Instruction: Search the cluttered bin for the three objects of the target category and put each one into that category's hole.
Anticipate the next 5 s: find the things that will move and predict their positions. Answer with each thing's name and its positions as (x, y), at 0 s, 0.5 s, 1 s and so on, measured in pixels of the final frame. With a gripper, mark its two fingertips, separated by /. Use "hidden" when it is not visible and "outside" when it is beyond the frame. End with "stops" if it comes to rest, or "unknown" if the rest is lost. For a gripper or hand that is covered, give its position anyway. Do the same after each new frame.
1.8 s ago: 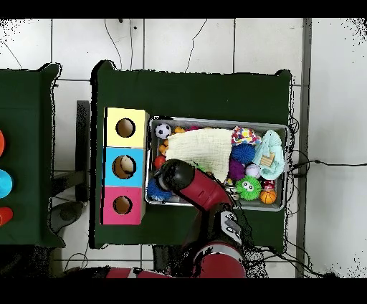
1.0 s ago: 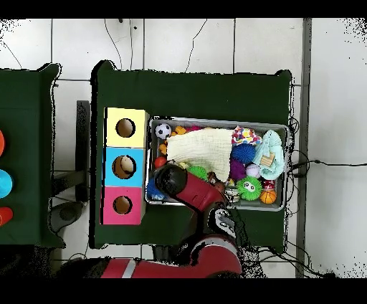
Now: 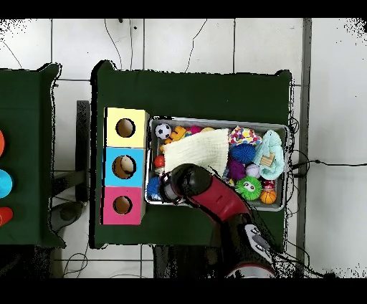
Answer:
small yellow plush toy: hidden hidden hidden hidden hidden (160, 179) (162, 175) (164, 173) (164, 170) (165, 170) (168, 169)
cream cloth: (197, 154) (195, 154) (192, 155) (189, 156) (187, 156) (186, 157) (187, 155) (188, 154) stops
gripper: (170, 190)/(170, 191) (169, 192)/(169, 193) (161, 192)/(162, 193) (151, 189)/(151, 190) (150, 190)/(150, 191) (155, 192)/(156, 193) (158, 181)/(159, 182) (161, 177)/(162, 177) (160, 174)/(166, 177) (160, 171)/(169, 176) (161, 171)/(171, 176)

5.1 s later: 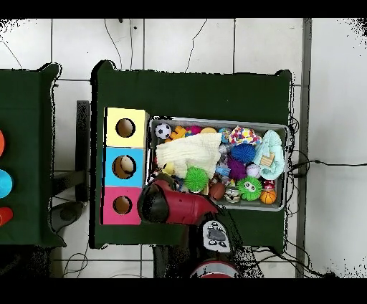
small yellow plush toy: (169, 169) (177, 167) (181, 165) (180, 164) (174, 162) hidden hidden hidden (160, 170) (161, 168) (166, 171)
gripper: (165, 171)/(173, 175) (173, 170)/(174, 170) (176, 166)/(177, 167) (171, 167)/(171, 168) (165, 166)/(166, 166) (157, 168)/(158, 168) (147, 179)/(148, 179) (147, 180)/(148, 181) (151, 178)/(152, 179) (158, 167)/(159, 168) (164, 172)/(170, 175)

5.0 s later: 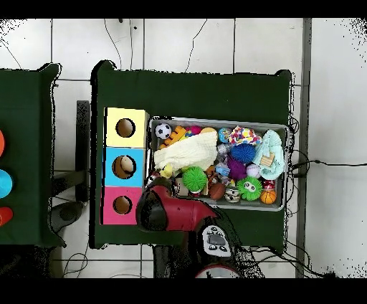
small yellow plush toy: (166, 171) (168, 171) (171, 172) (173, 171) (173, 170) (172, 169) (171, 170) (168, 175) (159, 186) (147, 198) hidden
gripper: (163, 171)/(164, 172) (164, 172)/(173, 177) (164, 172)/(174, 177) (168, 171)/(178, 176) (168, 172)/(178, 177) (169, 173)/(174, 175) (171, 174)/(172, 174) (169, 175)/(170, 175) (160, 192)/(160, 192) (146, 205)/(146, 206) (134, 221)/(134, 221)

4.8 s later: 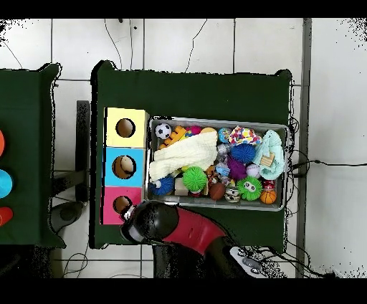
gripper: (134, 219)/(135, 220) (125, 230)/(125, 230) (110, 241)/(111, 241) (105, 242)/(105, 242) (105, 242)/(105, 242) (106, 239)/(106, 239) (101, 234)/(101, 234) (101, 224)/(101, 225) (109, 222)/(109, 222) (112, 224)/(113, 225) (110, 223)/(114, 226)

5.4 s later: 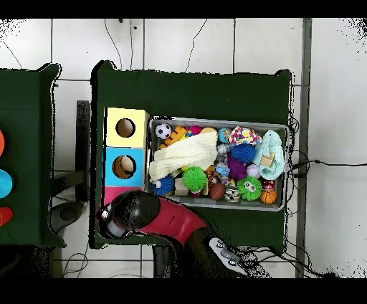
gripper: (107, 221)/(117, 229) (107, 221)/(117, 229) (108, 219)/(117, 227) (111, 212)/(120, 220) (113, 214)/(122, 221) (121, 217)/(131, 223) (132, 211)/(143, 216) (148, 197)/(158, 202) (166, 186)/(177, 192) (198, 181)/(208, 187) (220, 176)/(230, 182)

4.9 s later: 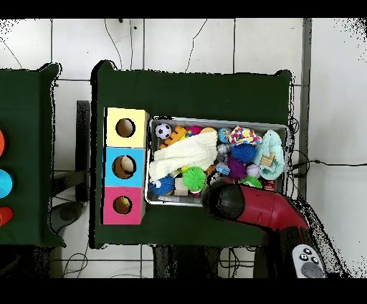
gripper: (221, 176)/(230, 182) (222, 165)/(232, 170) (225, 146)/(234, 152) (240, 147)/(250, 152) (257, 159)/(267, 164) (258, 166)/(268, 171) (257, 163)/(267, 167) (256, 160)/(264, 161) (262, 161)/(262, 161) (261, 166)/(261, 166) (256, 181)/(256, 181)

